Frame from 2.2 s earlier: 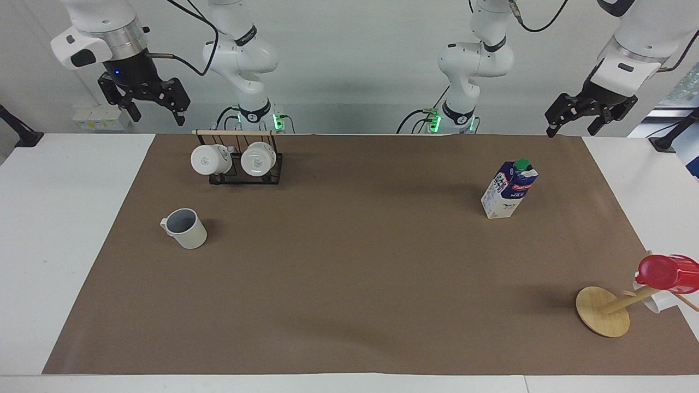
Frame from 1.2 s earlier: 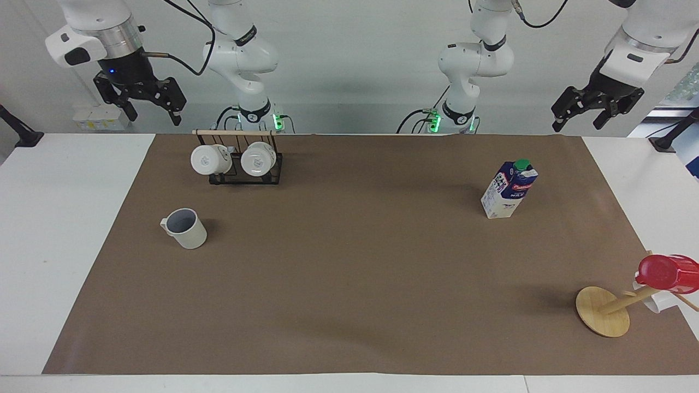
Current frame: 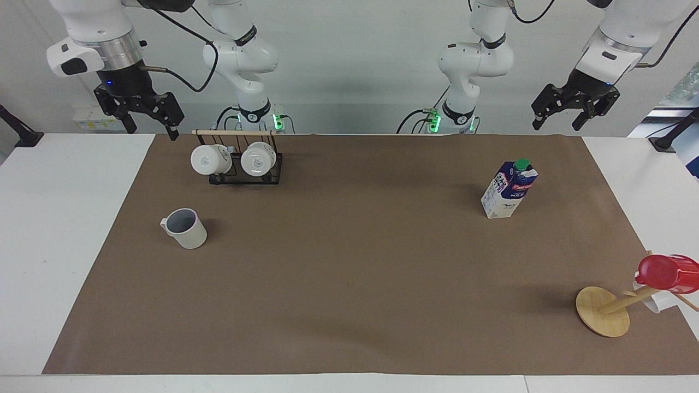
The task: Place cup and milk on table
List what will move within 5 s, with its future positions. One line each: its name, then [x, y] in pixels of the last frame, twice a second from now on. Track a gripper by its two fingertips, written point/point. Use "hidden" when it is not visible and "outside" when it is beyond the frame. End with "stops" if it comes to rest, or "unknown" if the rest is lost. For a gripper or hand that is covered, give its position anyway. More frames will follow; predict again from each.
white mug with dark interior: [185, 228] [185, 228] [185, 228] [185, 228] [185, 228] [185, 228] [187, 227] [190, 226] [250, 209] [315, 194] [339, 197]
robot's right gripper: [133, 130]/[172, 136] [148, 158]/[185, 164] [168, 190]/[202, 195] [175, 215]/[206, 220] [182, 218]/[211, 224] [188, 222]/[211, 227] [200, 226]/[201, 227] [208, 223]/[210, 223] [282, 205]/[284, 205] [339, 189]/[341, 189] [363, 193]/[365, 193]

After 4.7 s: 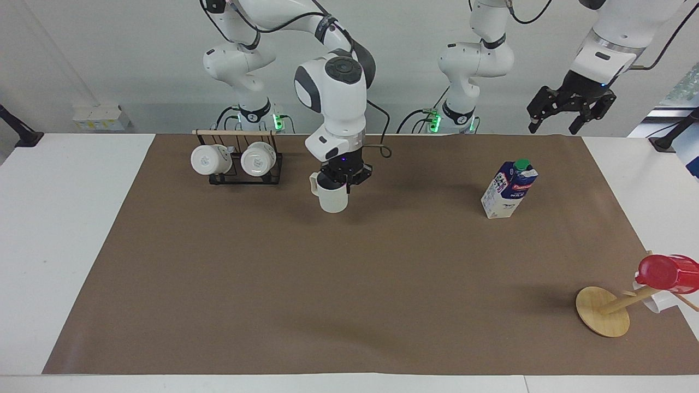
white mug with dark interior: [330, 192] [346, 201] [353, 204] stops
robot's left gripper: [534, 130]/[572, 131] [534, 130]/[572, 131] [534, 130]/[572, 131] [538, 132]/[576, 132] [540, 132]/[578, 132] [536, 132]/[574, 133] [525, 147]/[560, 147] [513, 160]/[545, 160] [506, 173]/[537, 174] [509, 176]/[529, 177] [513, 173]/[530, 173]
robot's right gripper: [349, 192]/[351, 192] [364, 196]/[368, 197] [357, 197]/[375, 199] [334, 180]/[367, 185] [257, 166]/[290, 173] [175, 153]/[210, 159] [145, 127]/[183, 136] stops

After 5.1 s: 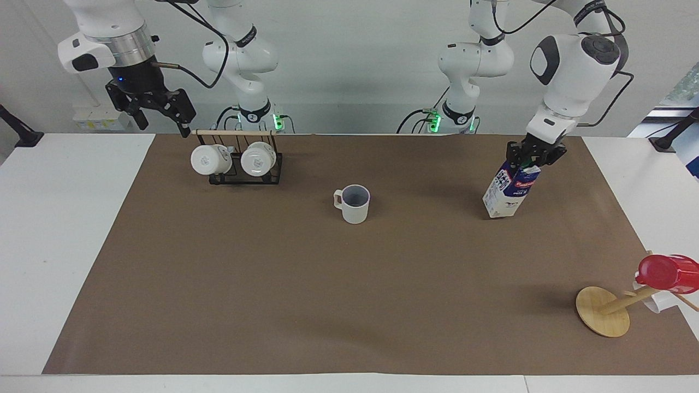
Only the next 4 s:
blue and white milk carton: [510, 188] [436, 186] [416, 190] [406, 198] [400, 198] stops
robot's left gripper: [509, 173]/[526, 173] [438, 168]/[454, 167] [415, 174]/[430, 173] [401, 185]/[415, 184] [395, 183]/[410, 182] [392, 180]/[410, 180] [387, 174]/[419, 174] [421, 138]/[456, 139] [489, 121]/[526, 122]

